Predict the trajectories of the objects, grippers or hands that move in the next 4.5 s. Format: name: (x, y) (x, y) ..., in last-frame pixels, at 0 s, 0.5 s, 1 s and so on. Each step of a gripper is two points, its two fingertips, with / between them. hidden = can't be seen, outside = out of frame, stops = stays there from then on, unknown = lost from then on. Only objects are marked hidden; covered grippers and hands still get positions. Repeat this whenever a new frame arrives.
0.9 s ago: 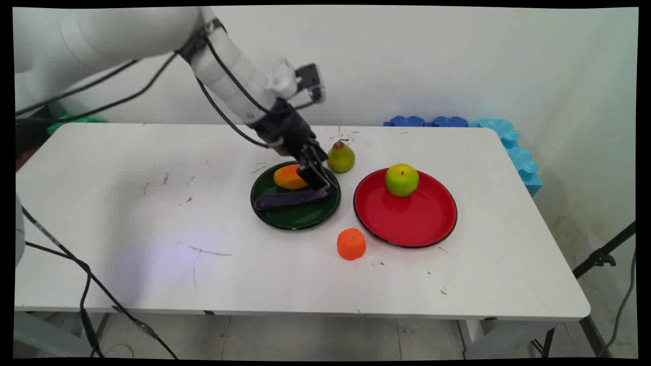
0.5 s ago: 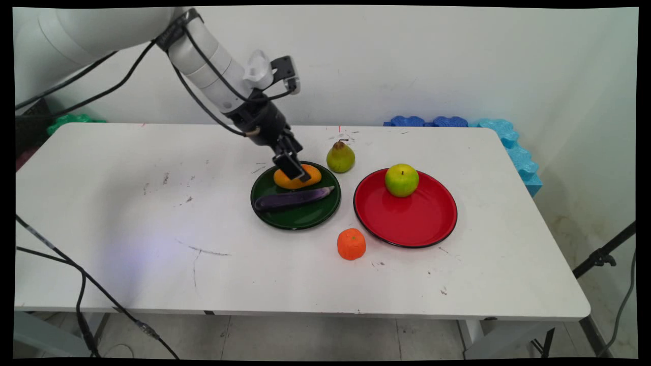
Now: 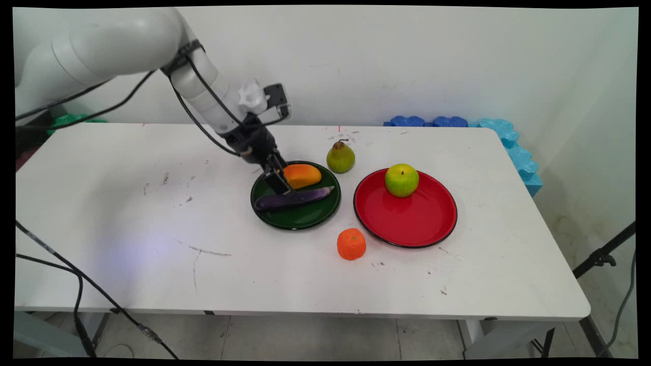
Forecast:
purple eggplant: (294, 199) (294, 199) (294, 199) (297, 203) (309, 183) (333, 194) (356, 205) (363, 235) (360, 260) (357, 271)
black robot gripper: (282, 194)/(289, 190) (285, 207)/(291, 202) (286, 210)/(291, 197) (286, 213)/(292, 200) (296, 191)/(303, 179) (319, 201)/(327, 190) (343, 211)/(351, 200) (350, 242)/(358, 230) (347, 269)/(355, 257) (346, 280)/(354, 267)

